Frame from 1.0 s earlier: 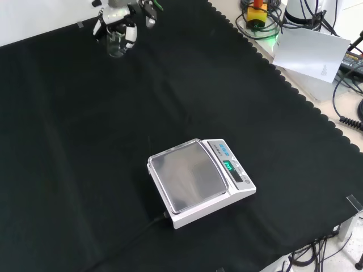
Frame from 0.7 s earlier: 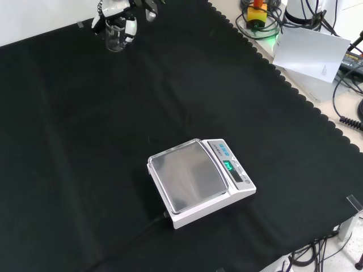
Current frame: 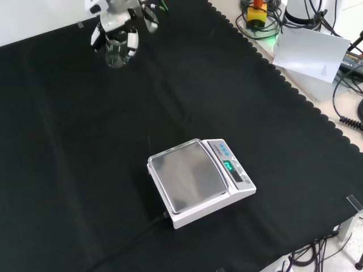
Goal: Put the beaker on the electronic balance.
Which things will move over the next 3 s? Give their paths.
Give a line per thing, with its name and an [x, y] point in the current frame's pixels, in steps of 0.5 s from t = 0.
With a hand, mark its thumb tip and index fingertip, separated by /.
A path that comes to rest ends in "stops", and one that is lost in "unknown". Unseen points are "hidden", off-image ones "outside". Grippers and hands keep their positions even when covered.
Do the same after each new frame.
clear glass beaker: [117, 49] [126, 86] [145, 118] [176, 143] [184, 151] [186, 156] [187, 157]
five-fingered robot hand: [126, 59]/[105, 49] [140, 95]/[112, 88] [163, 127]/[131, 124] [192, 146]/[165, 155] [199, 154]/[175, 165] [201, 159]/[176, 171] [201, 159]/[177, 172]

